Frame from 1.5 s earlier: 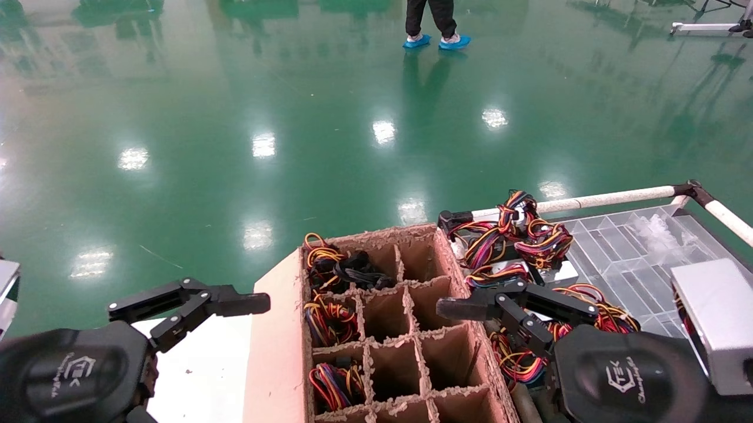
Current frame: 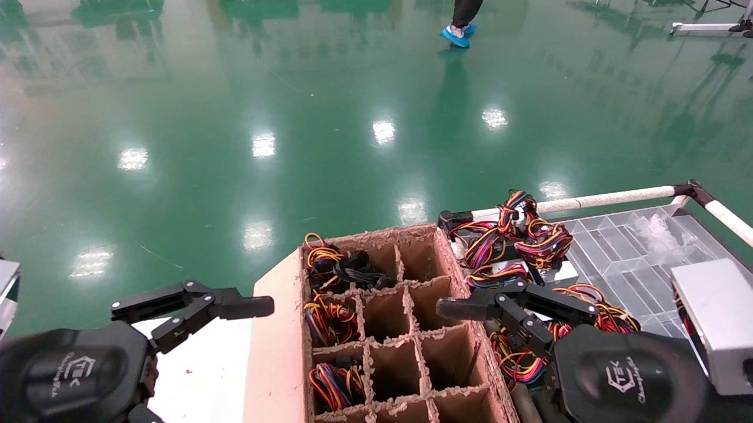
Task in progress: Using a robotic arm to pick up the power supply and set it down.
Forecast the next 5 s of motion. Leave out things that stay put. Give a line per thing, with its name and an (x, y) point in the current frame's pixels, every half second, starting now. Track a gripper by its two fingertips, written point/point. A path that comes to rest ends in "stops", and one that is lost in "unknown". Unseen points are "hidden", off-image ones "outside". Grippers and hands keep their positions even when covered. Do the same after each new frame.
grey power supply with multicolored cables: (338, 396) (338, 396) (338, 396) (338, 396) (338, 396) (338, 396) (337, 390) (337, 383) (361, 362) (485, 288) (608, 214)
robot's left gripper: outside/(269, 304) (278, 409)/(279, 316) (289, 376)/(288, 340) (290, 362)/(290, 353) (290, 362)/(290, 353) (288, 378)/(288, 338) (278, 411)/(278, 315) outside/(269, 304) stops
robot's right gripper: outside/(445, 336) outside/(445, 336) outside/(437, 352) outside/(389, 390) outside/(348, 375) outside/(339, 377) (333, 415)/(340, 390) (336, 394)/(338, 387) (340, 336)/(341, 333) (389, 236)/(390, 233) (577, 137)/(579, 134)

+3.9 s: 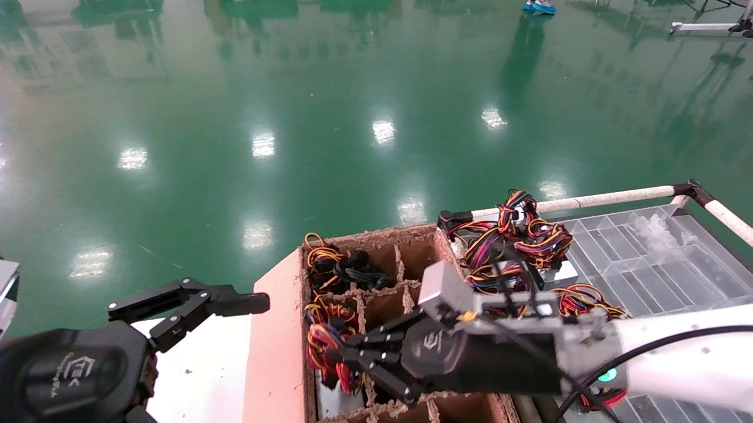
grey power supply with multicolored cables: (337, 377) (460, 303) (584, 229) (717, 228) (714, 321) (695, 384) (673, 394) (673, 398) stops
robot's right gripper: (338, 352)/(339, 349) (371, 256)/(373, 253) (526, 155)/(528, 152) outside outside (718, 348)/(718, 344) (685, 370)/(685, 367) (693, 377)/(694, 374) (682, 382)/(682, 379) (675, 382)/(675, 373) (628, 354)/(632, 324)

